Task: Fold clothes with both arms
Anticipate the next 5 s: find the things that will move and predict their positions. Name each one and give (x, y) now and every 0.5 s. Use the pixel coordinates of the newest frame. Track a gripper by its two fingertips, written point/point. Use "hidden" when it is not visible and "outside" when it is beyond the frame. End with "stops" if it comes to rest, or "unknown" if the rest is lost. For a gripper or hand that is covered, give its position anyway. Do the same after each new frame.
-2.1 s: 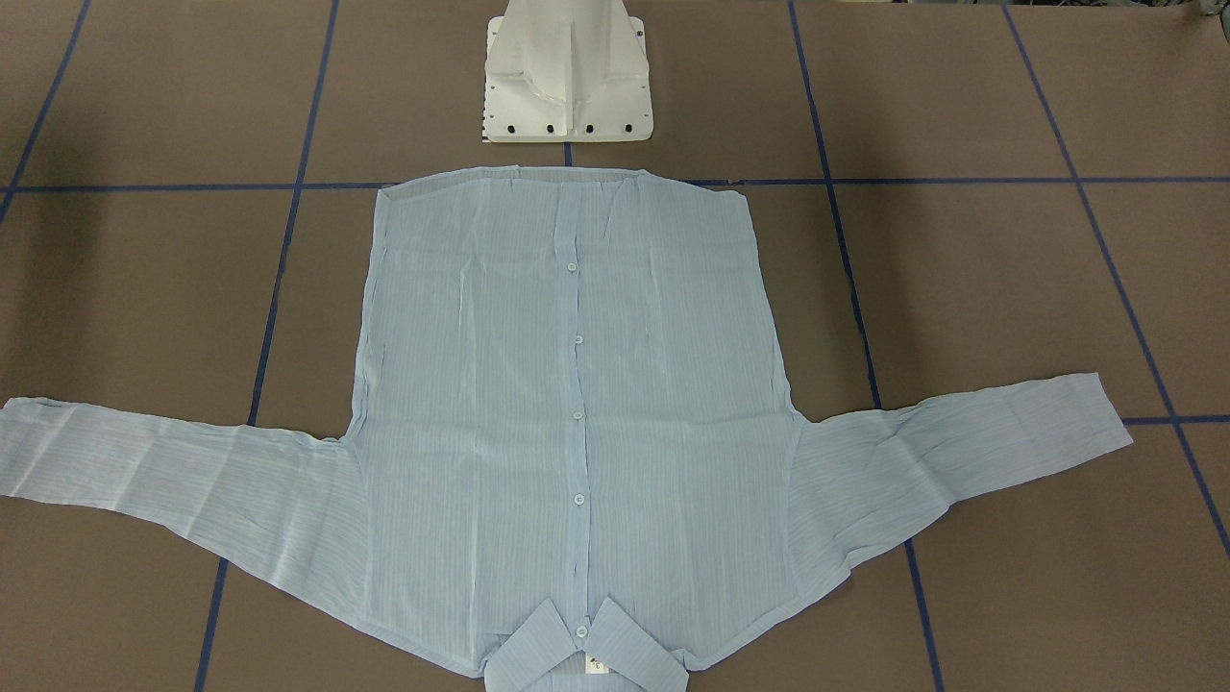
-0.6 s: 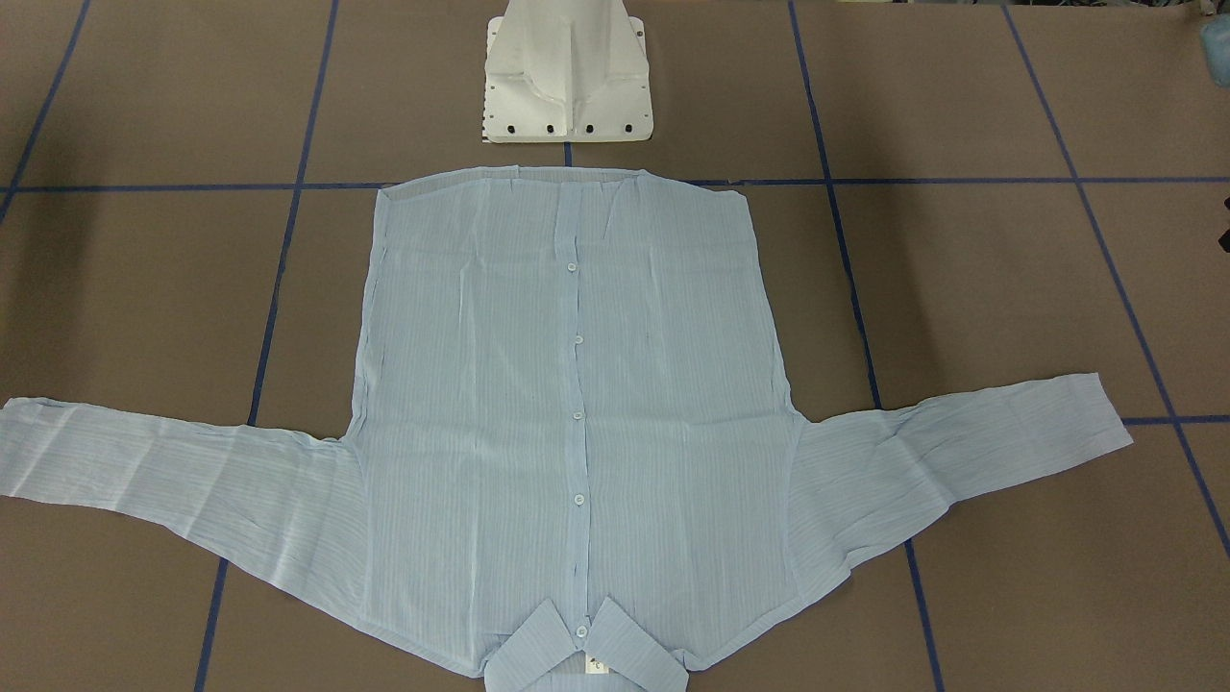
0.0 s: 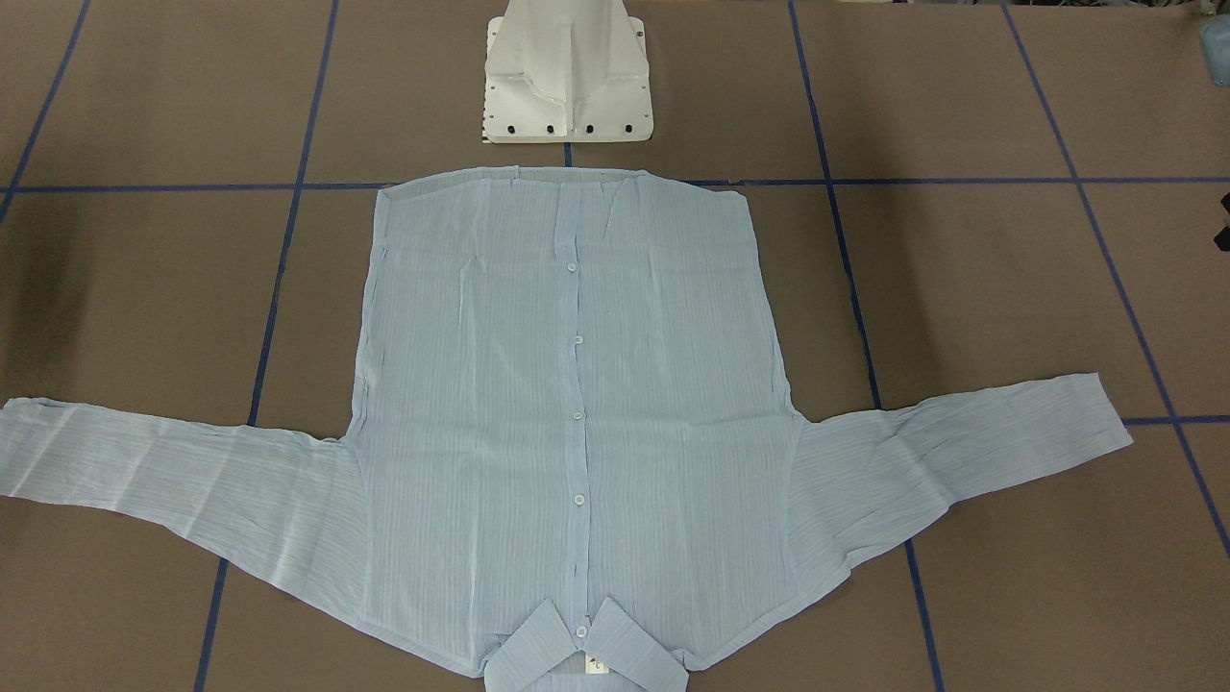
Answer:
light blue button-up shirt: (567, 427) (567, 427) (567, 427) (567, 427) (567, 427) (567, 427) (567, 427) (567, 427) (576, 427) (588, 427) (599, 427)
robot's left gripper: outside/(1224, 247) outside/(1210, 246) outside/(1205, 246) stops
robot's right gripper: outside outside outside outside (3, 464)/outside (1, 466)/outside outside outside (43, 466)/(43, 466) (292, 441)/(292, 441) (492, 467)/(492, 467)

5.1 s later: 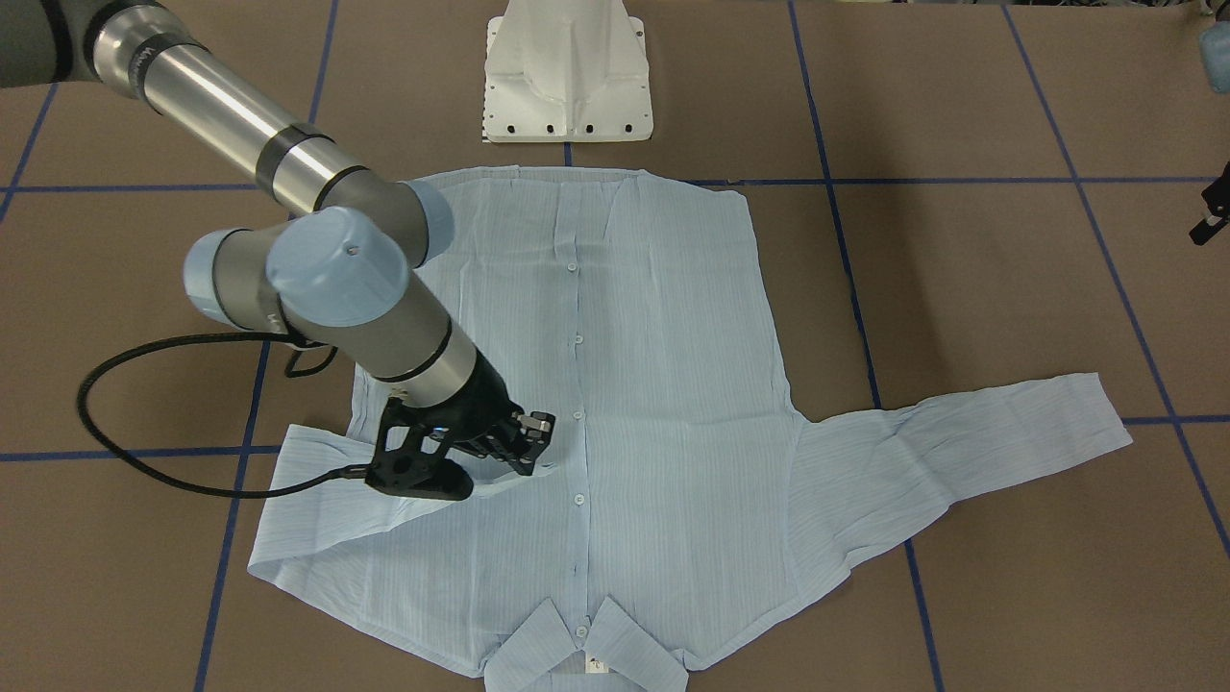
robot's left gripper: outside/(1199, 241) outside/(1195, 239) outside/(1195, 238) outside/(1194, 238) outside/(1194, 238) outside/(1195, 241) outside/(1176, 299) (1191, 384)/(1133, 377) (1151, 414)/(1104, 411) (1142, 427)/(1103, 426) (1142, 433)/(1105, 433)
robot's right gripper: (530, 468)/(530, 468) (641, 443)/(641, 443) (667, 443)/(667, 443) (696, 445)/(696, 445) (718, 456)/(718, 456) (749, 475)/(723, 472) (760, 462)/(681, 445) (587, 446)/(519, 425) (405, 428)/(338, 413) (352, 419)/(286, 404) (347, 417)/(282, 401)

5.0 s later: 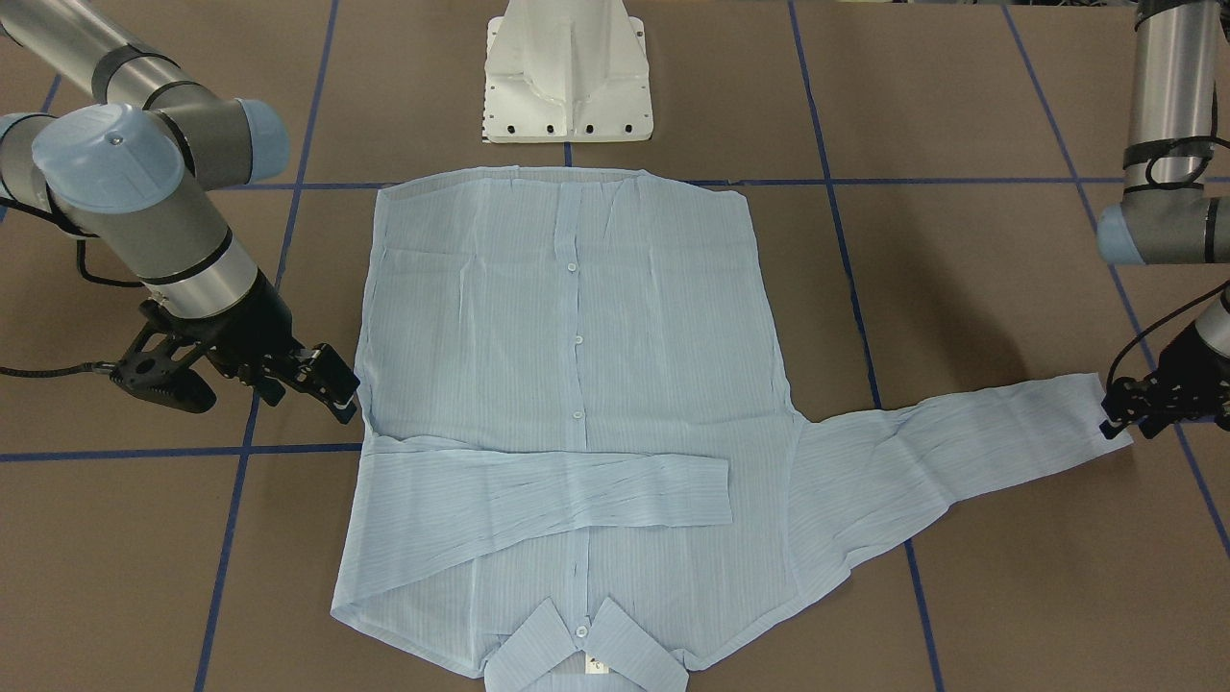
light blue button-up shirt: (617, 427) (617, 427) (617, 427) (612, 427) (604, 427) (587, 426) (579, 423) stops
robot's left gripper: (1143, 433)/(1106, 433) (1128, 433)/(1091, 432) (1121, 432)/(1093, 431) (1091, 435)/(1090, 435) (965, 420)/(964, 420) (708, 390)/(708, 390) (572, 410)/(571, 410) (522, 430)/(521, 430) (511, 422)/(487, 433) (522, 390)/(457, 414) (631, 320)/(574, 327)
robot's right gripper: (348, 417)/(282, 401) (340, 412)/(275, 396) (339, 410)/(274, 395) (339, 408)/(273, 392) (280, 399)/(214, 384) (140, 388)/(63, 381) (82, 379)/(0, 375) (78, 378)/outside (76, 377)/outside (119, 354)/(46, 349) (249, 294)/(193, 286)

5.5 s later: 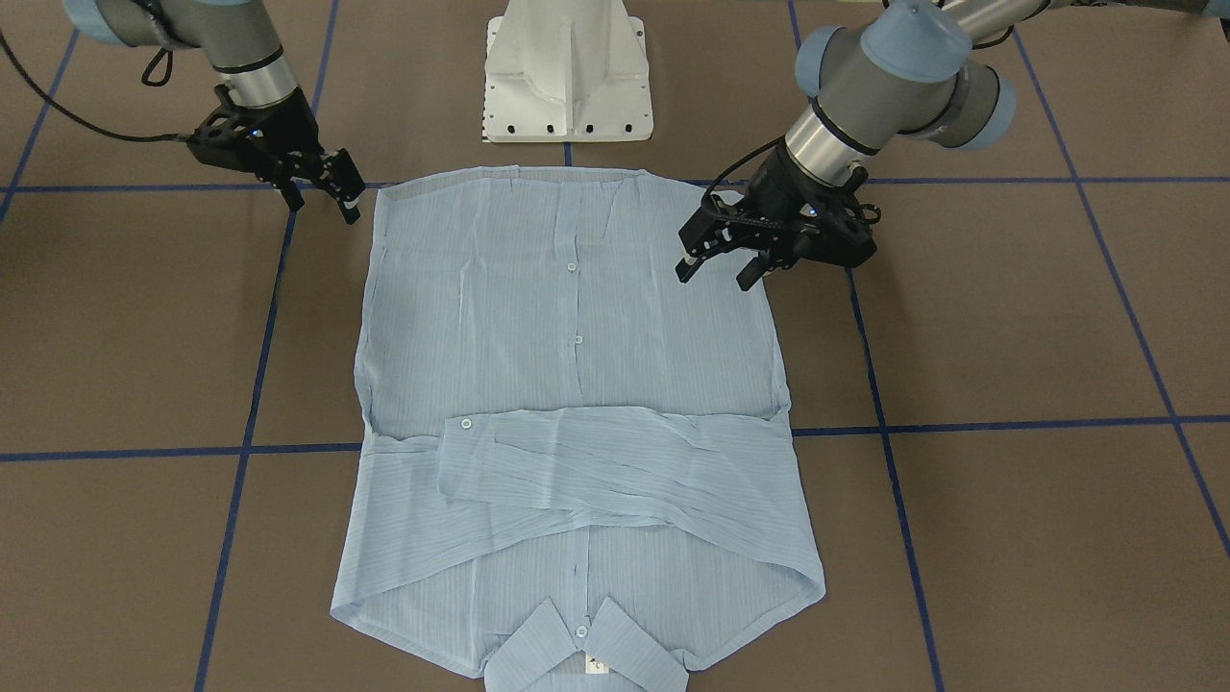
robot's left gripper: (737, 287)/(680, 279) (759, 289)/(702, 281) (765, 288)/(708, 281) (766, 289)/(709, 282) (766, 290)/(709, 283) (765, 289)/(708, 282) (765, 288)/(708, 282) (757, 265)/(704, 263) (745, 196)/(695, 201) (744, 179)/(697, 188) (749, 185)/(708, 194)
robot's right gripper: (353, 224)/(301, 212) (389, 177)/(343, 162) (399, 181)/(356, 165) (396, 189)/(356, 173) (400, 202)/(362, 186) (406, 208)/(372, 193) (384, 204)/(384, 203) (379, 195)/(379, 195) stops

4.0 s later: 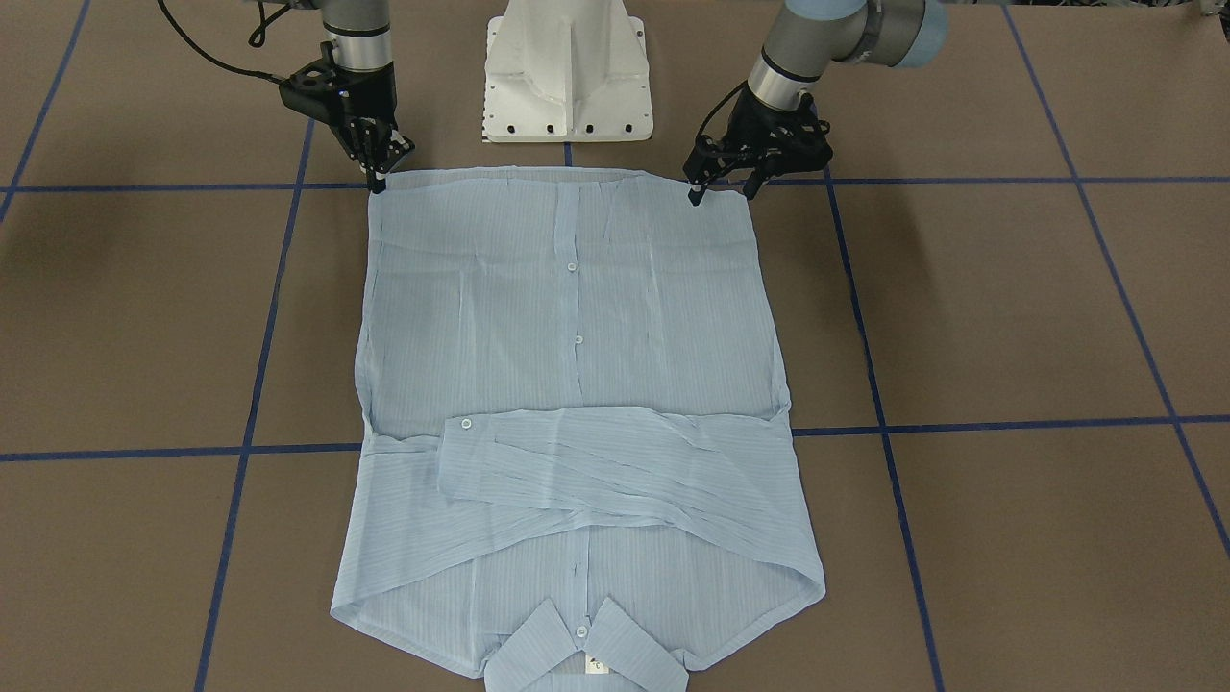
light blue button-up shirt: (575, 421) (575, 421) (575, 421) (575, 421) (575, 421) (575, 419) (574, 405) (573, 400) (573, 415) (573, 431) (574, 453)
robot's left gripper: (745, 196)/(695, 201) (744, 179)/(697, 188) (749, 185)/(708, 194) (750, 192)/(718, 199) (736, 196)/(732, 197) (741, 188)/(741, 188) (744, 154)/(744, 154) (734, 106)/(734, 106) (748, 136)/(747, 136) (780, 235)/(780, 235) (810, 337)/(810, 338)
robot's right gripper: (379, 193)/(379, 193) (380, 192)/(380, 192) (381, 191)/(381, 191) (380, 192)/(380, 191) (380, 192)/(379, 192) (378, 193)/(378, 193) (375, 180)/(375, 180) (357, 135)/(356, 135) (359, 155)/(359, 155) (333, 217)/(333, 217) (305, 296)/(305, 296)

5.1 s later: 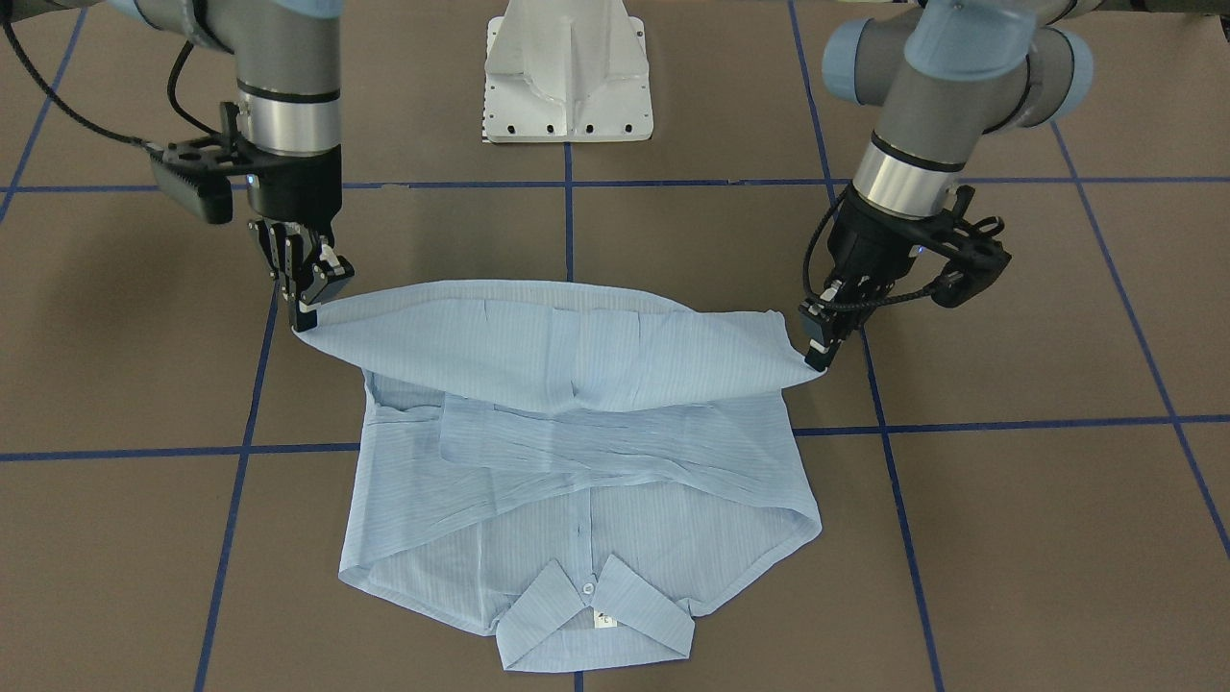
light blue button-up shirt: (575, 457) (578, 471) (580, 484) (579, 486) (578, 486) (578, 486) (578, 486) (578, 486) (570, 465) (541, 412) (505, 348)
robot's left gripper: (814, 363)/(814, 363) (817, 469)/(817, 469) (833, 530)/(833, 530) (856, 546)/(840, 556) (862, 523)/(831, 539) (877, 499)/(847, 514) (886, 494)/(855, 508) (893, 492)/(864, 507) (892, 492)/(863, 507) (858, 460)/(829, 471) (772, 348)/(745, 355)
robot's right gripper: (305, 325)/(305, 324) (326, 447)/(326, 447) (332, 511)/(332, 511) (343, 559)/(329, 548) (359, 549)/(308, 508) (364, 423)/(323, 388) (377, 391)/(340, 356) (381, 381)/(364, 362) (376, 333)/(376, 332) (376, 162)/(376, 162) (378, 70)/(370, 66)

